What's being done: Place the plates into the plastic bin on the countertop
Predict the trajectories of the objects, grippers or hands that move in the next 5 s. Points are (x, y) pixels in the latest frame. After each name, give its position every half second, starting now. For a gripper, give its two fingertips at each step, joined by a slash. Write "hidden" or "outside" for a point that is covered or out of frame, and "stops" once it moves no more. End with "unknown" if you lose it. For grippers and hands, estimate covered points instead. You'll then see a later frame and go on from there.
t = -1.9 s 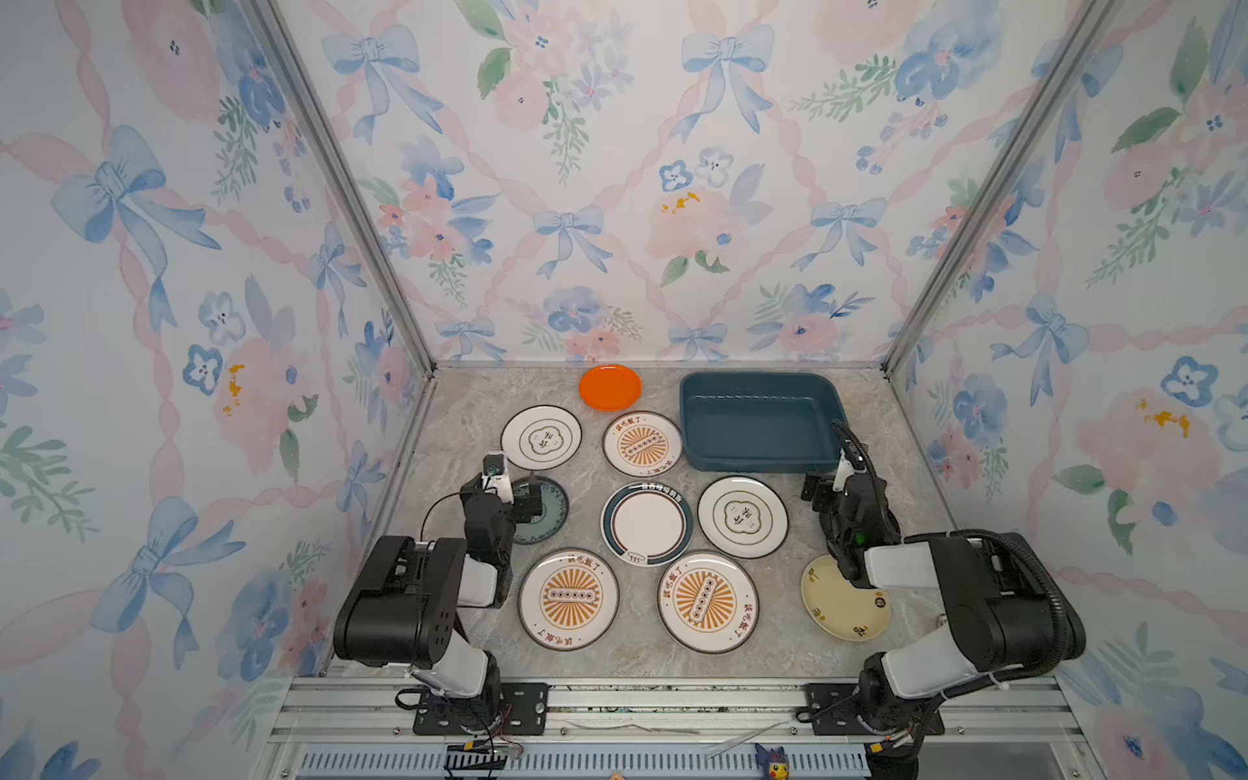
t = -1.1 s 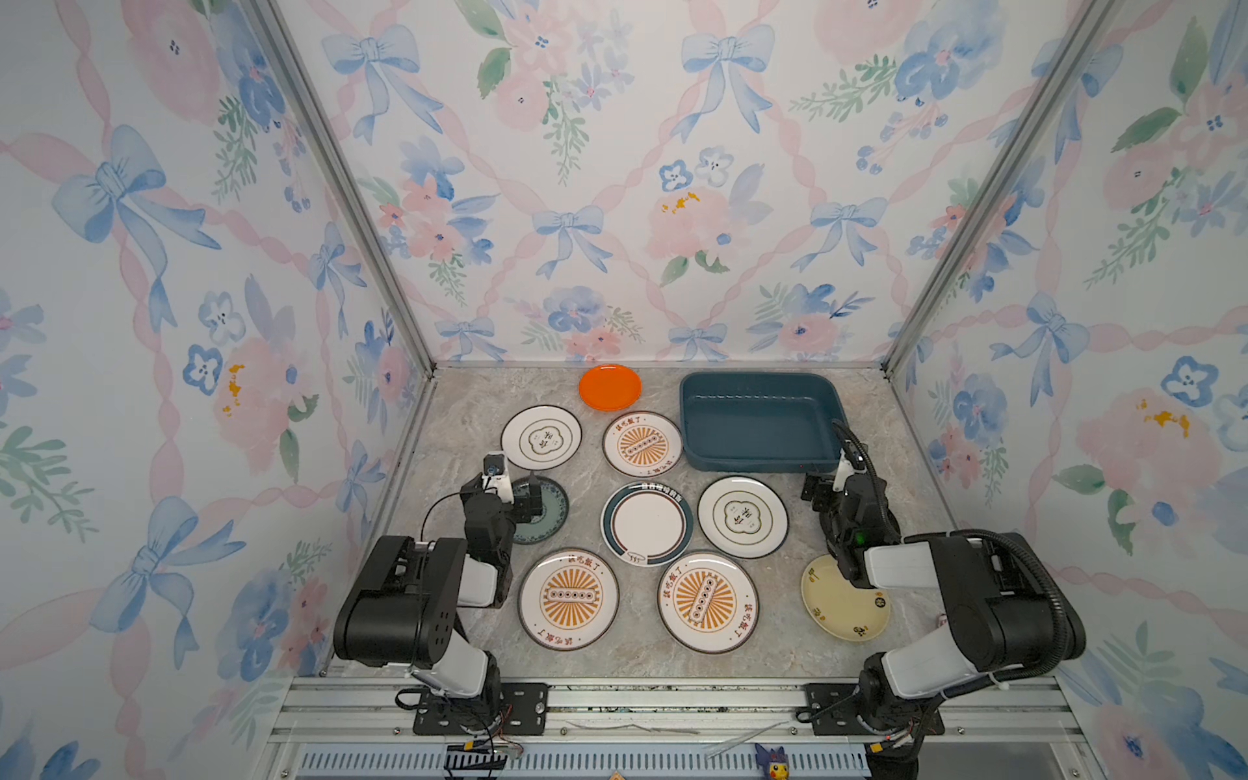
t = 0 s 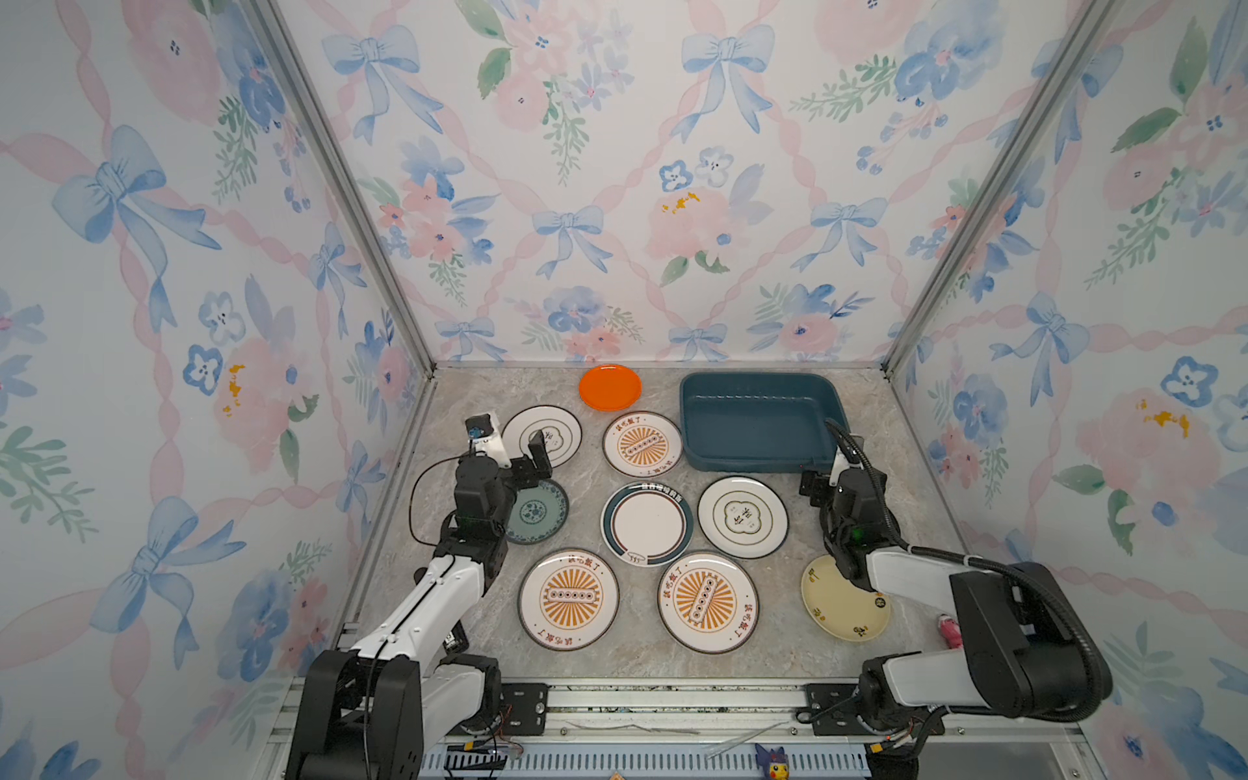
white plate with thin black rim: (540, 437) (540, 437) (540, 437) (540, 437) (540, 437) (541, 437) (544, 436) (549, 427) (579, 406) (616, 430) (654, 454)
robot's left gripper: (492, 441)/(541, 433) (470, 463)/(507, 440) (472, 461)/(498, 435) (492, 464)/(510, 443) (500, 456)/(513, 442) (507, 453)/(514, 444) (512, 450)/(514, 448) (509, 437)/(510, 436) (551, 416)/(553, 415) (606, 442)/(608, 441) (619, 453)/(621, 452)
robot's right gripper: (813, 460)/(862, 465) (808, 427)/(859, 434) (789, 455)/(837, 462) (785, 462)/(832, 469) (783, 464)/(830, 471) (783, 467)/(830, 474) (783, 468)/(830, 476) (771, 472)/(815, 478) (709, 467)/(739, 471) (681, 454)/(697, 461) (678, 450)/(678, 451)

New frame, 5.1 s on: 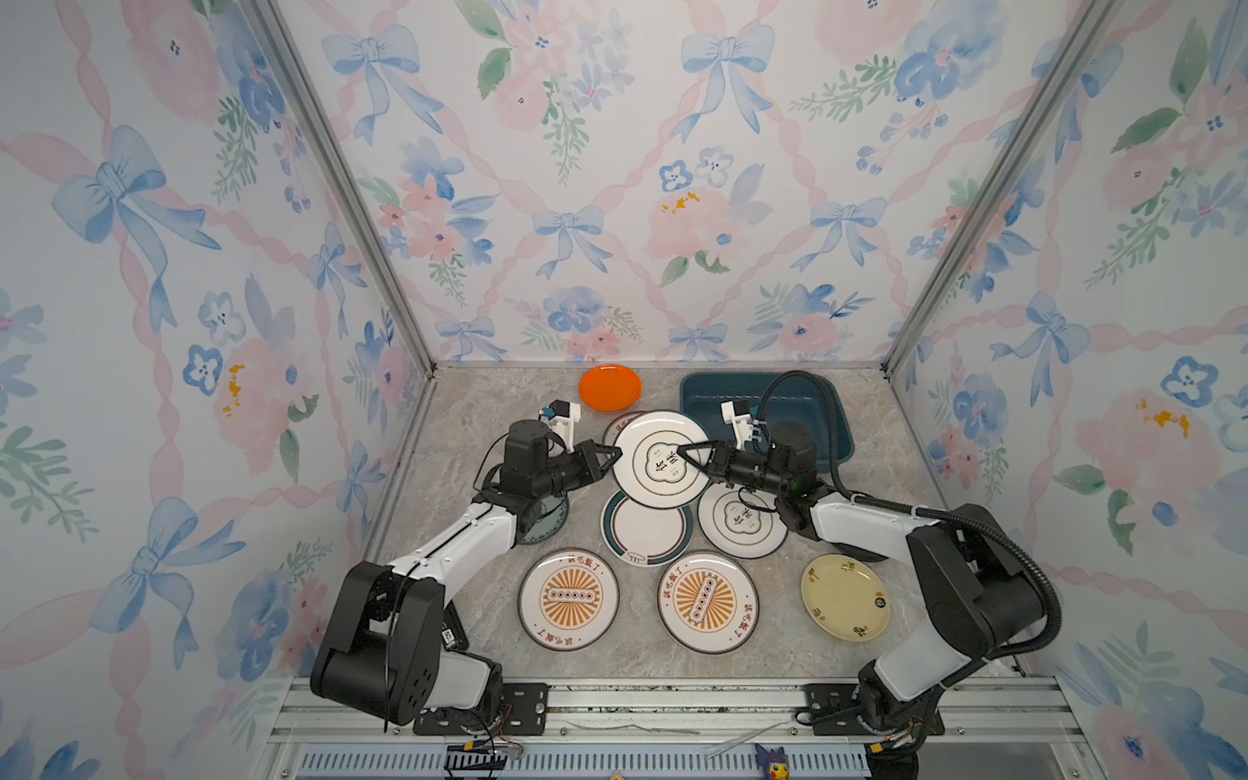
white plate with thin black rim: (661, 458) (698, 433) (748, 402) (736, 410) (730, 416) stops
robot's left gripper: (619, 453)/(621, 452) (597, 459)/(631, 450) (591, 464)/(627, 458) (590, 469)/(627, 462) (590, 472)/(627, 465) (587, 479)/(625, 473) (587, 490)/(624, 485) (597, 501)/(622, 499) (601, 517)/(620, 515) stops
robot's right gripper: (677, 451)/(678, 451) (728, 412)/(728, 412) (763, 399)/(763, 400) (751, 409)/(751, 410) (741, 412)/(747, 421) (747, 412)/(762, 426) (766, 411)/(787, 420) (785, 412)/(809, 420) (791, 437)/(815, 445) (792, 447)/(816, 456) (793, 450)/(817, 459)

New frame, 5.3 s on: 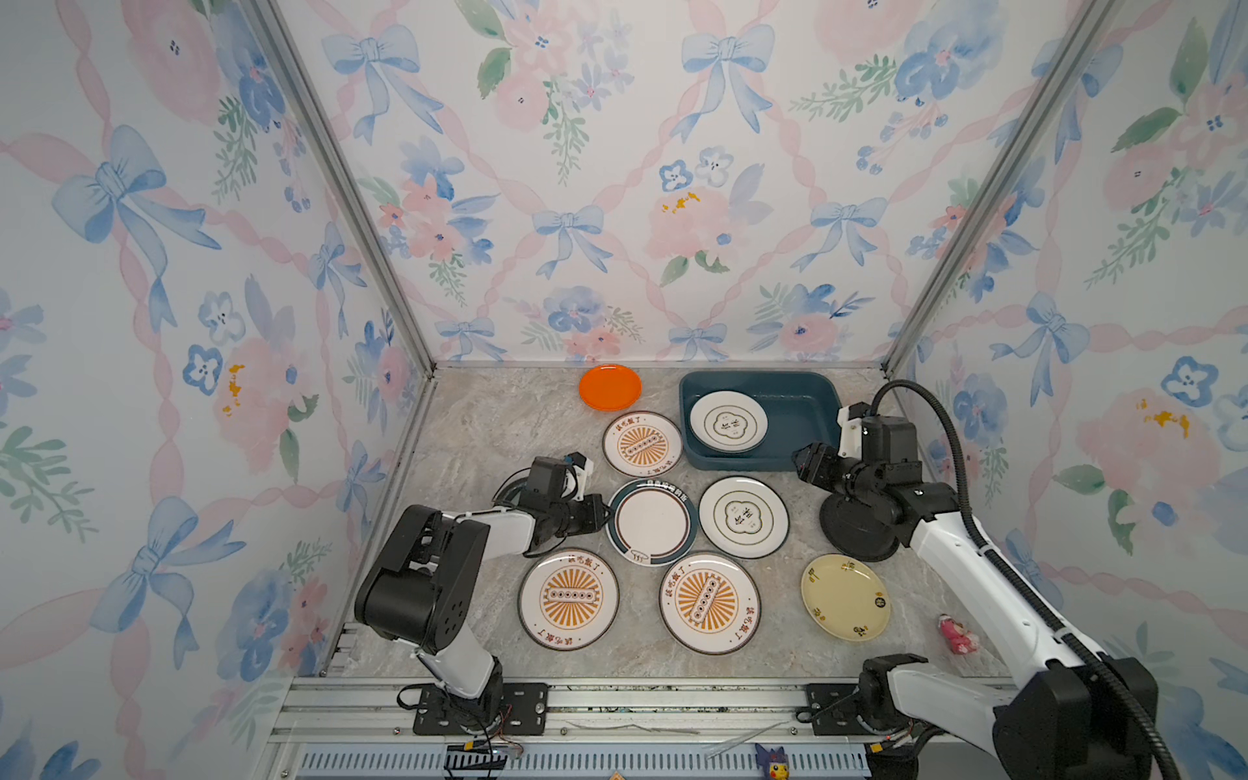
white plate with green lettered rim: (651, 521) (646, 513) (641, 505) (645, 489) (652, 472) (657, 465) (662, 461) (703, 439) (749, 411) stops
robot's left gripper: (610, 515)/(613, 515) (602, 506)/(605, 505) (600, 496)/(602, 495) (605, 465)/(607, 465) (607, 459)/(608, 459) (611, 463)/(612, 462) (611, 463)/(612, 462) (592, 469)/(624, 461) (591, 481)/(624, 473) stops
robot's right gripper: (793, 455)/(817, 465) (790, 465)/(814, 474) (754, 469)/(774, 475) (724, 476)/(740, 480) (692, 480)/(704, 481) (671, 476)/(676, 479) (670, 469)/(670, 469) (712, 437)/(712, 437) (775, 401)/(776, 402) (760, 411)/(761, 411) (756, 415)/(757, 416)

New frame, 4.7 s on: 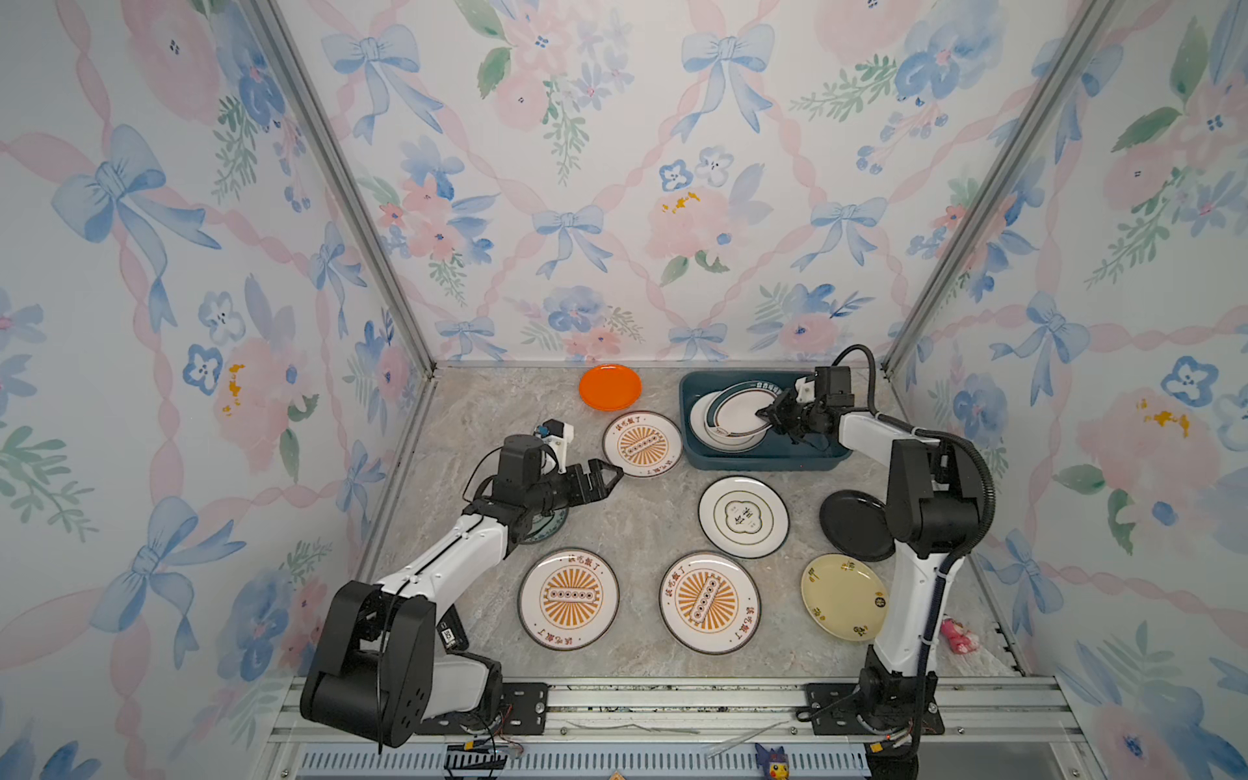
robot's left gripper: (588, 481)/(622, 472) (588, 483)/(622, 473) (590, 485)/(623, 475) (590, 486)/(623, 476) (588, 495)/(623, 483) (592, 483)/(627, 471) (594, 486)/(628, 474) (598, 481)/(629, 470) (603, 470)/(631, 459) (609, 460)/(624, 454) (611, 458)/(618, 455)
robot's right gripper: (758, 413)/(759, 413) (755, 413)/(758, 418) (753, 410)/(764, 423) (749, 419)/(764, 430) (753, 426)/(769, 436) (756, 424)/(774, 433) (763, 419)/(782, 428) (769, 423)/(788, 432) (760, 426)/(777, 435) (760, 429)/(778, 439) (772, 427)/(790, 436)

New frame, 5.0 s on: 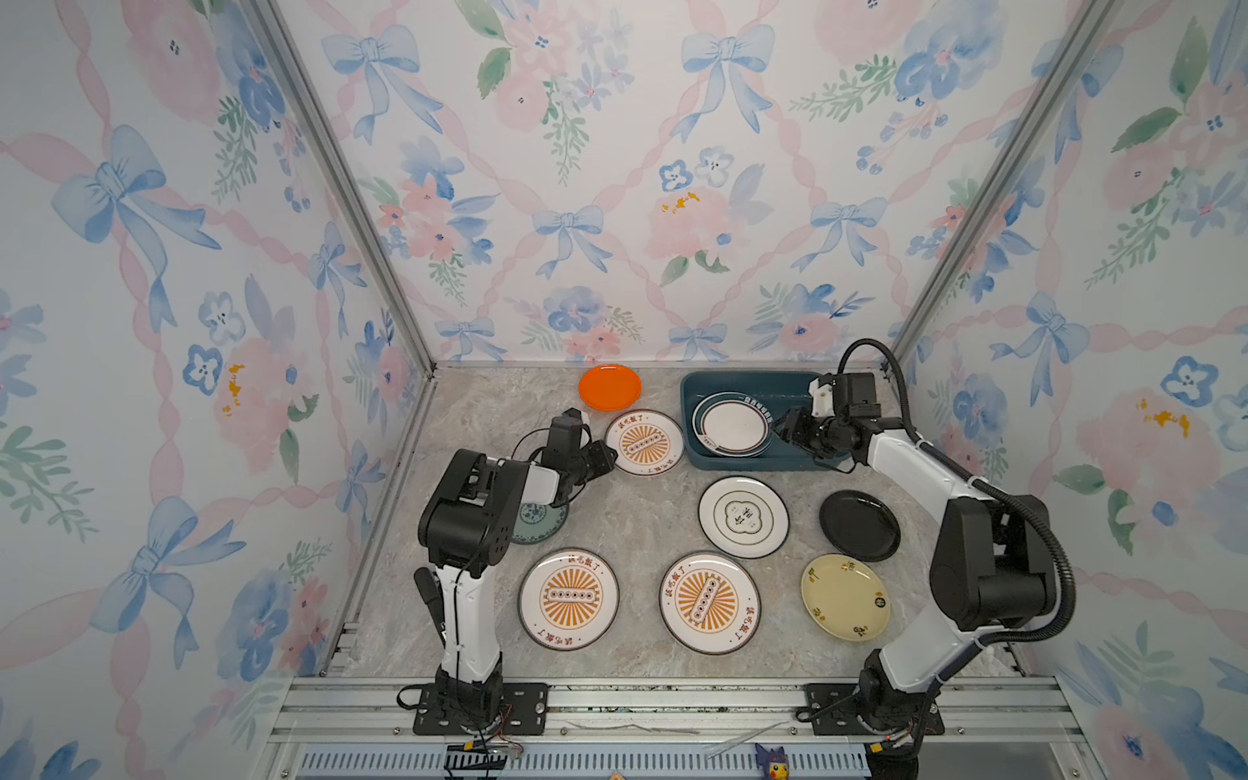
plate with orange sunburst pattern: (643, 441) (647, 443) (638, 462) (632, 491) (640, 491) (646, 490) (649, 486) (649, 492) (690, 460) (732, 438) (761, 425)
robot's left gripper: (611, 458)/(618, 455) (613, 458)/(617, 456) (601, 470)/(604, 469) (594, 493)/(596, 492) (600, 486)/(602, 485) (606, 487)/(607, 487) (607, 486)/(608, 485) (602, 489)/(613, 485) (588, 487)/(622, 479) stops
robot's right gripper: (772, 427)/(790, 436) (769, 436)/(789, 444) (754, 445)/(776, 452) (718, 472)/(744, 482) (694, 477)/(714, 484) (676, 488)/(692, 493) (668, 489)/(671, 492) (671, 493)/(671, 493) (705, 463)/(705, 463) (780, 424)/(780, 425) (779, 428)/(779, 429)

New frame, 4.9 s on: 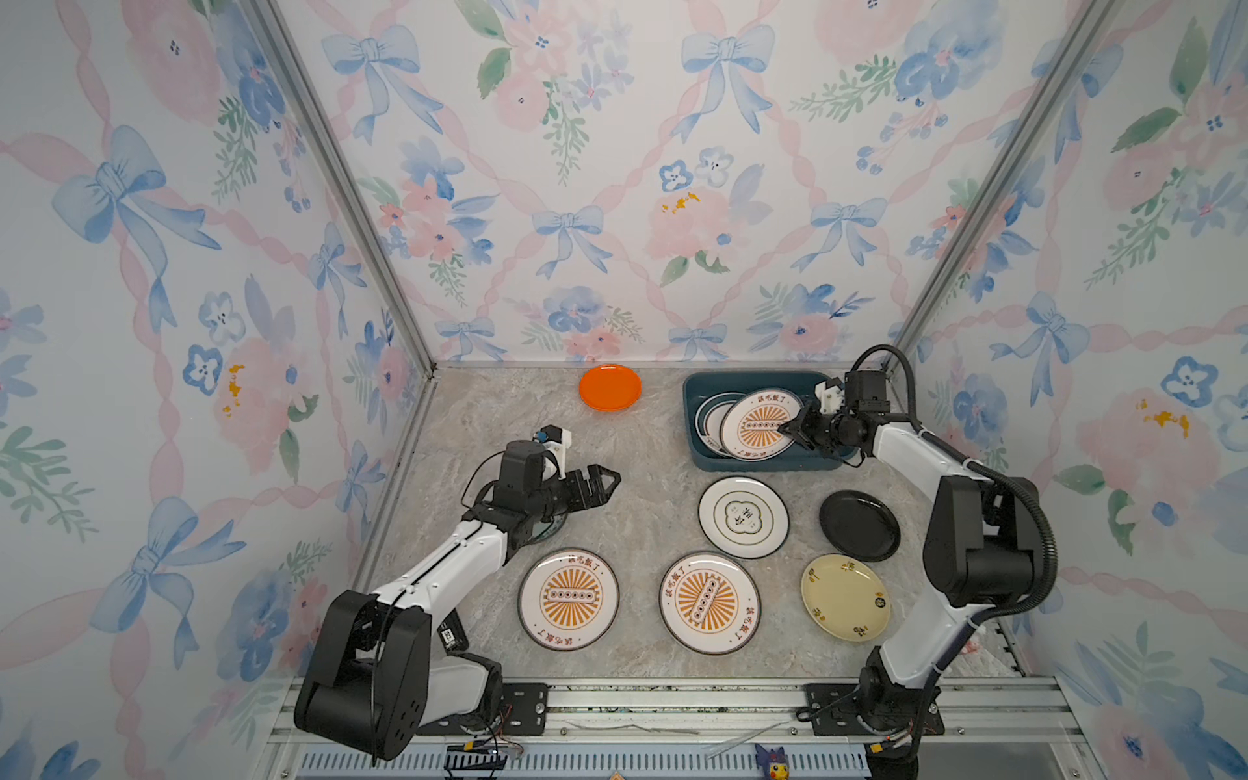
plate with orange sunburst pattern: (762, 425) (756, 424) (752, 425) (750, 427) (743, 425) stops
robot's left gripper: (584, 487)/(619, 478) (584, 488)/(619, 478) (583, 489)/(618, 479) (584, 489)/(619, 480) (584, 489)/(619, 480) (580, 482)/(616, 471) (581, 438)/(615, 424) (577, 437)/(605, 417) (577, 417)/(598, 398) (584, 406)/(596, 395) (589, 403)/(594, 398)
robot's right gripper: (780, 428)/(781, 429) (773, 429)/(773, 430) (768, 424)/(775, 434) (769, 425)/(782, 438) (760, 423)/(776, 435) (759, 422)/(774, 433) (786, 393)/(805, 403) (785, 429)/(806, 439) stops

